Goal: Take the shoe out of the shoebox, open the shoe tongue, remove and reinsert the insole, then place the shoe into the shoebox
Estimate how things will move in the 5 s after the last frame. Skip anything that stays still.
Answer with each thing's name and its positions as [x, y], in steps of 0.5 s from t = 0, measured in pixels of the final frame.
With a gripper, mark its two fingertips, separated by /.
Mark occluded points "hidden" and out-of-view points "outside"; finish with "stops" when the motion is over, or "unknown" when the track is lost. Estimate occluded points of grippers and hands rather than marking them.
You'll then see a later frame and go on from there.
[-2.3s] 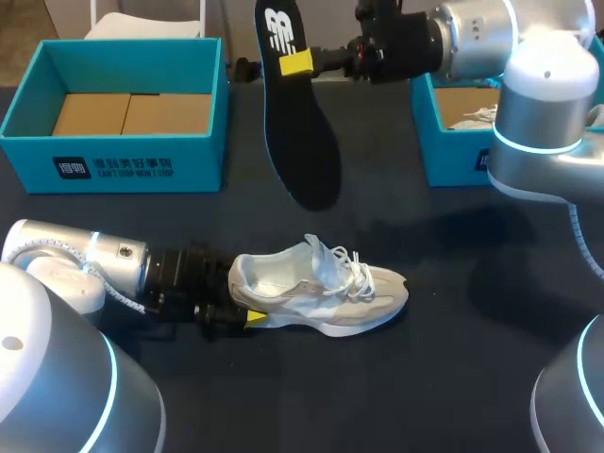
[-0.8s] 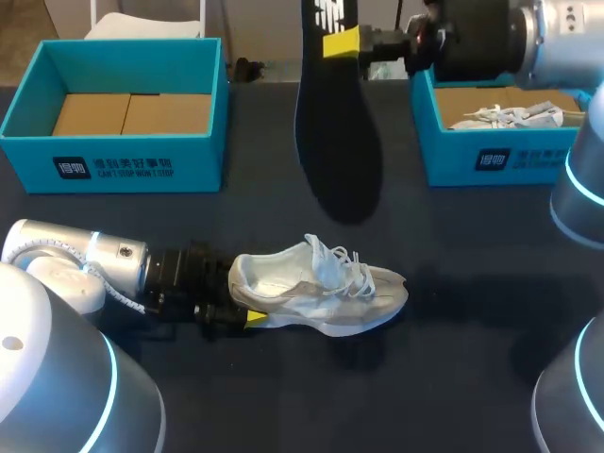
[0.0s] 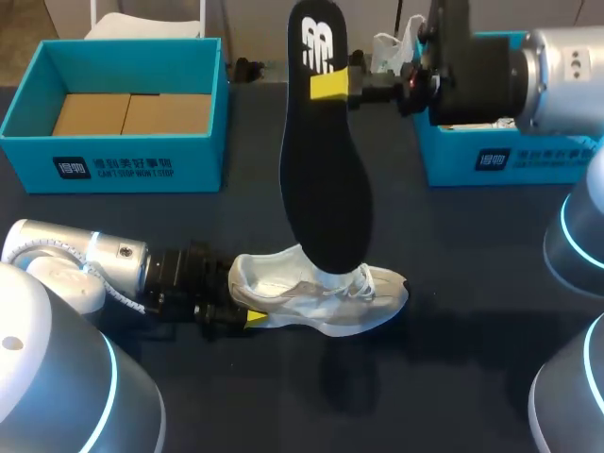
robot's left gripper: [268, 278]/[267, 316] [268, 278]/[267, 316] [268, 278]/[267, 316] [266, 278]/[264, 318] [259, 276]/[256, 317] [252, 269]/[249, 310] [248, 265]/[244, 306] [247, 258]/[241, 300] [251, 250]/[245, 291] [254, 249]/[245, 290] [247, 244]/[240, 286]
robot's right gripper: [310, 93]/[310, 94] [306, 103]/[306, 103] [311, 105]/[311, 105] stops

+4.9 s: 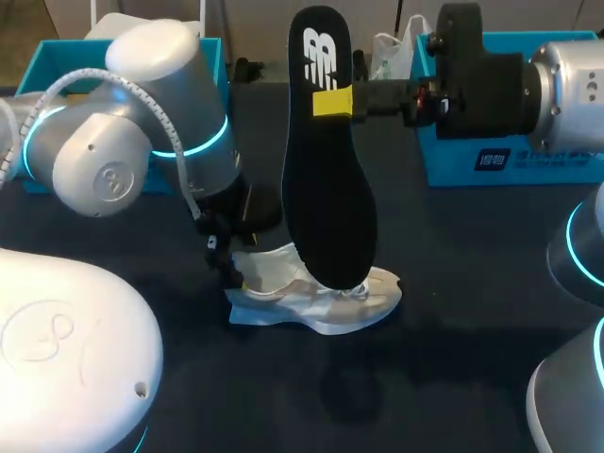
white and beige sneaker: [311, 290] [311, 290] [311, 290] [311, 290] [311, 290] [311, 290] [311, 290] [311, 290] [305, 285] [292, 273] [282, 263]
robot's left gripper: [249, 247]/[242, 289] [252, 231]/[247, 273] [276, 228]/[272, 271] [296, 240]/[294, 263] [303, 253]/[301, 272] [302, 261]/[300, 279] [296, 262]/[294, 279] [294, 274]/[293, 275] [289, 270]/[288, 272] [283, 251]/[282, 252] [285, 251]/[284, 252]

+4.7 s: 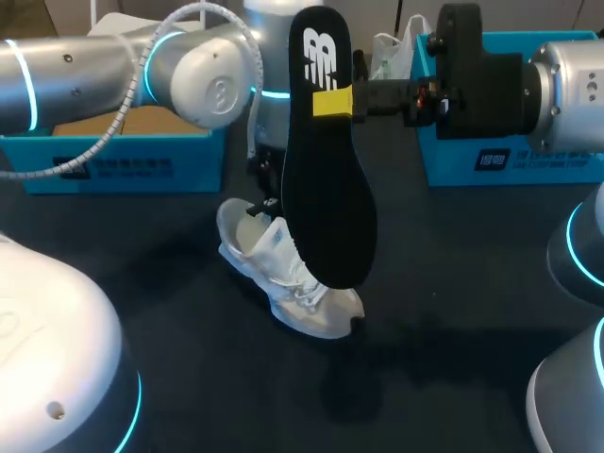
white and beige sneaker: [288, 269] [278, 259] [283, 256] [301, 258] [309, 276] [310, 284] [310, 290] stops
black and blue insole: [327, 153] [327, 153] [327, 153] [327, 153] [327, 153] [327, 153] [327, 153] [331, 146] [354, 123] [384, 138] [390, 139]
robot's left gripper: [285, 248]/[284, 249] [281, 248]/[279, 249] [289, 236]/[287, 235] [316, 242]/[313, 242] [324, 264]/[322, 263] [330, 278]/[322, 275] [360, 259]/[318, 250] [369, 222]/[318, 221] [360, 192]/[307, 201] [334, 159]/[284, 180] [305, 135]/[263, 167]
robot's right gripper: [313, 107]/[313, 108] [313, 107]/[313, 108] [313, 107]/[313, 108] [313, 107]/[313, 108] [313, 107]/[313, 108] [313, 107]/[313, 108] [313, 107]/[313, 108] [313, 106]/[314, 106] [358, 66]/[358, 67] [390, 85]/[390, 87] [394, 87]/[394, 89]

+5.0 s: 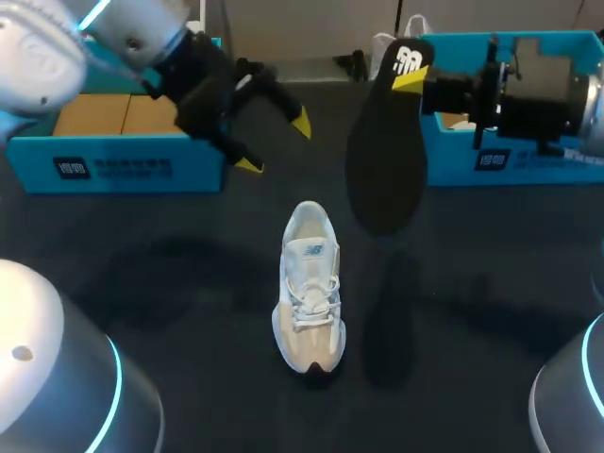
black and blue insole: [390, 139] [372, 132] [357, 128] [344, 126] [324, 121] [305, 120] [285, 118] [284, 118] [286, 114] [272, 118] [262, 121]
robot's left gripper: [305, 135]/[263, 167] [273, 122]/[244, 162] [254, 113]/[239, 157] [250, 114]/[238, 159] [249, 114]/[239, 160] [263, 97]/[262, 141] [289, 95]/[289, 122] [286, 103]/[286, 117] [286, 111]/[286, 114] [270, 113]/[270, 116] [257, 118]/[258, 121]
robot's right gripper: [394, 87]/[394, 89] [376, 83]/[376, 85] [367, 80]/[367, 81] [348, 84]/[348, 85] [324, 75]/[324, 77] [302, 72]/[302, 73] [288, 76]/[288, 77] [291, 77]/[291, 79] [288, 78]/[289, 81] [306, 68]/[313, 110] [343, 79]/[346, 124]

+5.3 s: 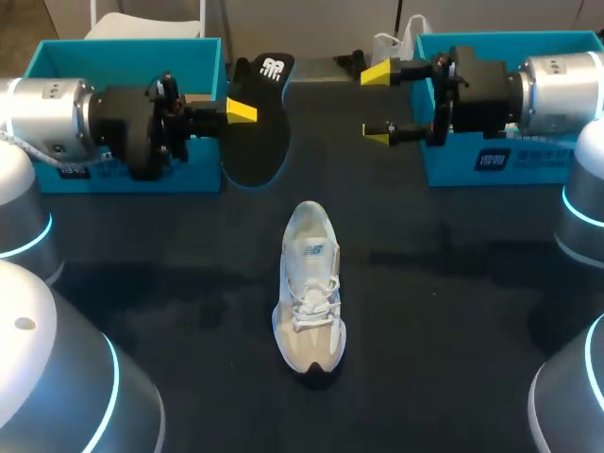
black and blue insole: [257, 122] [257, 122] [260, 120] [267, 118] [272, 118] [271, 115] [272, 119] [280, 137] [292, 146] [304, 145] [314, 151]
robot's left gripper: [256, 118]/[256, 121] [256, 118]/[256, 121] [256, 118]/[256, 121] [267, 110]/[267, 114] [268, 120]/[268, 124] [267, 118]/[267, 121] [269, 114]/[268, 115] [275, 124]/[275, 123] [286, 121]/[286, 119] [301, 120]/[301, 118] [311, 128]/[311, 126]
robot's right gripper: [362, 83]/[364, 129] [366, 87]/[367, 130] [402, 96]/[400, 140] [402, 98]/[400, 142] [403, 97]/[401, 141] [403, 97]/[401, 141] [403, 98]/[401, 141] [403, 98]/[401, 141] [403, 98]/[401, 142] [389, 101]/[394, 141] [370, 90]/[392, 128]

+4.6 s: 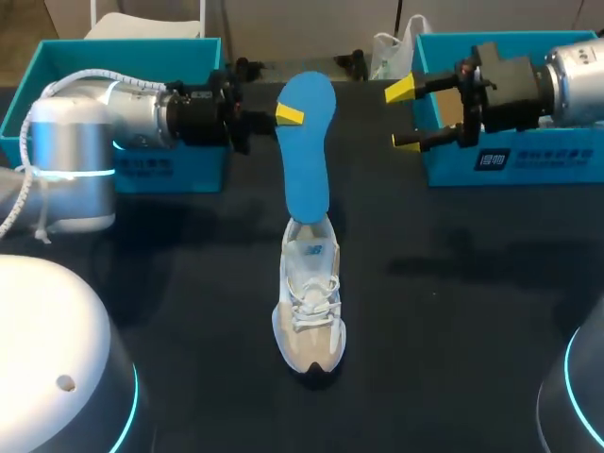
black and blue insole: [307, 144] [315, 153] stops
robot's left gripper: [303, 122]/[302, 119] [313, 129]/[313, 127] stops
robot's right gripper: [386, 100]/[393, 140] [365, 88]/[391, 126] [340, 84]/[384, 116] [321, 91]/[377, 110] [306, 103]/[367, 109] [299, 112]/[360, 108] [295, 113]/[356, 106] [301, 108]/[362, 105] [328, 104]/[387, 111] [355, 105]/[409, 119] [359, 112]/[400, 137]

